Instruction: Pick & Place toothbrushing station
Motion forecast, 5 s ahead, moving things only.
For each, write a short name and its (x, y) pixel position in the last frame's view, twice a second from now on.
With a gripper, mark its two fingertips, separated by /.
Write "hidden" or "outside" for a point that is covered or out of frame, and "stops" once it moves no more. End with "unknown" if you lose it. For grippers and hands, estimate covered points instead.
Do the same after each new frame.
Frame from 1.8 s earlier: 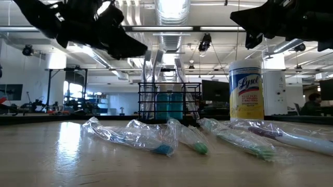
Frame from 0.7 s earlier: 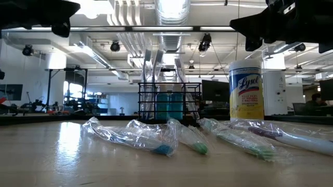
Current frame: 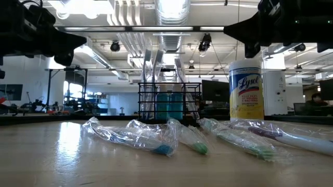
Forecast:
wrapped purple toothbrush: (284, 136) (284, 136) (284, 136) (284, 136) (284, 136) (284, 136) (284, 136) (284, 136) (286, 136) (287, 136) (283, 121)
robot's right gripper: (223, 31)/(222, 31) (214, 35)/(214, 35) (211, 30)/(210, 30) (200, 29)/(200, 29) (206, 43)/(206, 43) (224, 48)/(225, 50) (237, 87)/(246, 95) (232, 120)/(240, 121) (242, 124)/(248, 121) (248, 110)/(259, 110) (264, 142)/(271, 138)

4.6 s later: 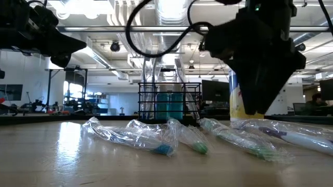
wrapped purple toothbrush: (287, 136) (282, 118) (278, 100) (272, 76) (263, 44) (254, 12) (234, 13) (211, 23) (188, 33) (187, 55) (186, 74)
robot's right gripper: (252, 116)/(263, 115) (265, 143)/(270, 140) (261, 137)/(262, 137) (220, 25)/(221, 26) outside outside (251, 10)/(251, 11) outside (184, 24)/(184, 25) (181, 48)/(182, 48) (181, 63)/(181, 63)

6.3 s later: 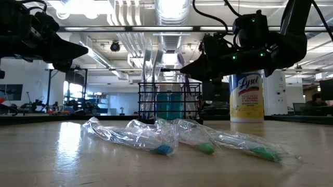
robot's left gripper: (86, 54)/(86, 54) (87, 53)/(86, 53) (85, 42)/(85, 41) (83, 36)/(83, 36) (83, 38)/(83, 37) (83, 38)/(83, 37) (84, 39)/(83, 38) (84, 39)/(83, 38) (84, 41)/(83, 41) (83, 44)/(82, 43) (83, 45)/(82, 45)
robot's right gripper: (180, 71)/(182, 75) (183, 52)/(185, 57) outside outside outside (267, 19)/(267, 19) (265, 30)/(265, 31) (241, 26)/(241, 27) (214, 46)/(216, 47) (176, 78)/(192, 84) (181, 132)/(198, 130)

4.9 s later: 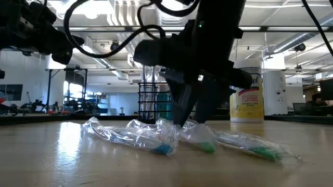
wrapped green and white toothbrush: (238, 142) (240, 143) (238, 107) (213, 37) hidden (254, 3) (274, 10) (284, 19) (281, 21) (261, 18) (225, 13)
robot's right gripper: (179, 128)/(196, 127) (193, 138)/(206, 135) (196, 125)/(197, 125) outside outside outside outside outside outside outside outside

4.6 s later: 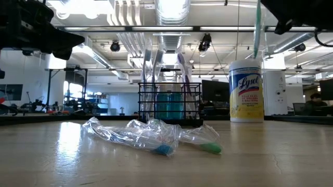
wrapped green and white toothbrush: (259, 18) (220, 12) (194, 27) (191, 48) (189, 63) (189, 69) (188, 73) (188, 78) (187, 83) stops
robot's left gripper: (83, 43)/(83, 43) (84, 45)/(83, 45) (83, 48)/(83, 47) (83, 49)/(82, 48) (83, 49)/(82, 48) (83, 49)/(82, 48) (83, 49)/(82, 48) (83, 54)/(82, 53) stops
robot's right gripper: outside outside (193, 8)/(193, 8) (190, 30)/(190, 30) (186, 47)/(186, 47) (189, 53)/(189, 53) (187, 57)/(187, 57) (185, 62)/(185, 62) (185, 68)/(186, 68) (186, 55)/(187, 58) (203, 18)/(202, 21)

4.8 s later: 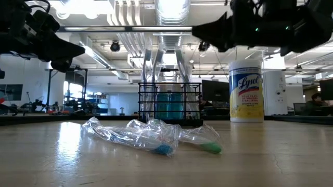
robot's left gripper: (83, 54)/(82, 53) (83, 54)/(82, 53) (84, 49)/(83, 48) (84, 49)/(83, 48) (84, 49)/(83, 49) (84, 49)/(84, 48) (82, 45)/(81, 44) (79, 43)/(78, 42) (74, 45)/(73, 44) stops
robot's right gripper: (191, 31)/(191, 34) (229, 2)/(228, 3) (255, 13)/(255, 13) (259, 22)/(259, 22) (257, 26)/(257, 26) (251, 18)/(251, 18) (207, 37)/(207, 37) (172, 75)/(174, 76) (155, 116)/(173, 118) (154, 126)/(172, 126) (166, 138)/(176, 138)

